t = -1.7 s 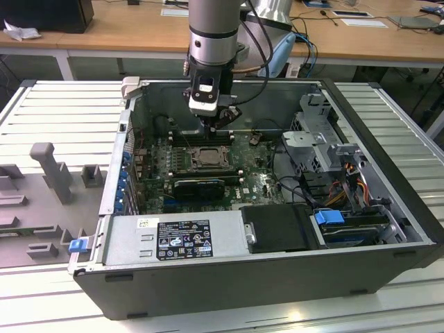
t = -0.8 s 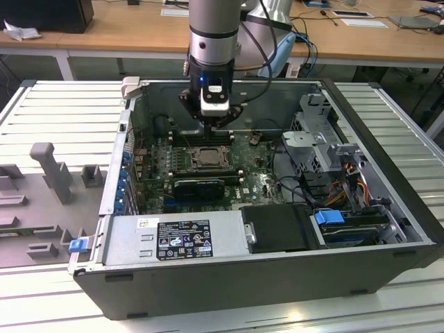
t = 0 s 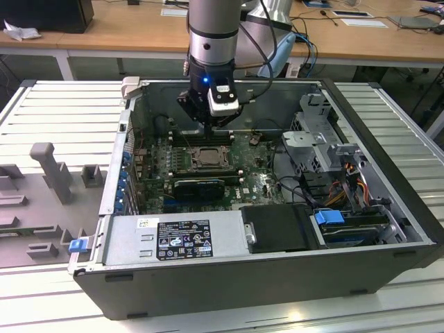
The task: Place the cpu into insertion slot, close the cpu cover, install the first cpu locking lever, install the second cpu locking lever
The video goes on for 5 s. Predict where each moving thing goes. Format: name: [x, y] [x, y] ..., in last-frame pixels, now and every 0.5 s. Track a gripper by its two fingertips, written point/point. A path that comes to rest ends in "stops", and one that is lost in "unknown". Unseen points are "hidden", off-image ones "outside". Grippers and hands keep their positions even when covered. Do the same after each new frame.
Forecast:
gripper: [209, 138]/[208, 138] [208, 138]/[208, 138] [207, 138]/[207, 138] [204, 138]/[203, 138] [204, 139]/[203, 139] [193, 139]/[193, 139] [188, 139]/[187, 139] [176, 139]/[175, 139] [172, 135]/[172, 135] stops

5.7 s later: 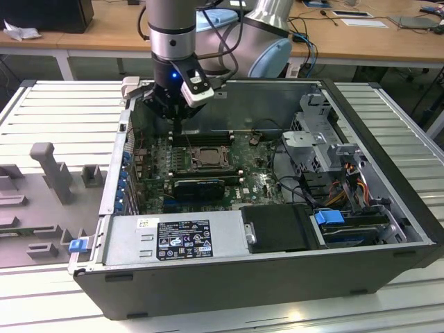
first metal CPU locking lever: [187, 137] [188, 137] [188, 137] [190, 136] [192, 136] [198, 138] [205, 142] [206, 142] stops
gripper: [178, 132]/[178, 132] [180, 132]/[179, 132] [182, 132]/[181, 132] [183, 132]/[182, 132] [188, 132]/[187, 132] [198, 133]/[198, 133] [203, 135]/[203, 135] [205, 137]/[204, 137] [210, 137]/[209, 137] [213, 140]/[212, 140] [214, 142]/[214, 142]

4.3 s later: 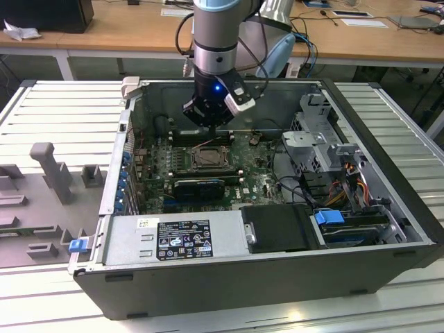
gripper: [211, 139]/[211, 139] [214, 141]/[213, 141] [214, 143]/[214, 143] [215, 144]/[215, 144] [215, 146]/[215, 146] [215, 146]/[215, 147] [215, 145]/[215, 145] [216, 146]/[216, 146] [216, 146]/[215, 146] [216, 143]/[216, 143] [216, 140]/[216, 140]

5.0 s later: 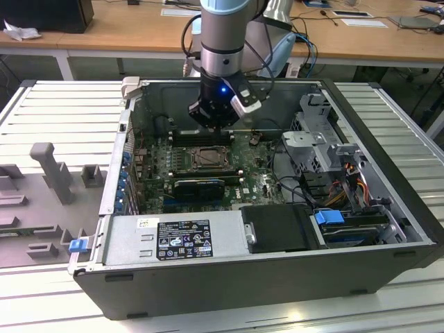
gripper: [216, 140]/[216, 140] [216, 141]/[216, 141] [217, 142]/[216, 142] [217, 141]/[217, 141] [217, 135]/[217, 135] [218, 136]/[217, 136] [218, 139]/[218, 139] [218, 140]/[218, 140] [219, 139]/[218, 139] [219, 141]/[219, 141] [219, 148]/[219, 148]

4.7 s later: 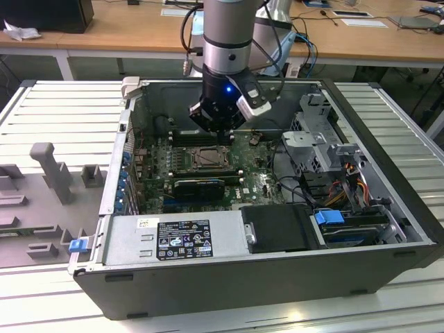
gripper: [219, 144]/[219, 144] [219, 151]/[219, 151] [220, 159]/[220, 159] [217, 160]/[217, 161] [211, 162]/[211, 162] [204, 162]/[204, 162] [203, 167]/[203, 167] [202, 168]/[201, 168] [199, 168]/[198, 168] [192, 168]/[191, 168] [191, 168]/[190, 168]

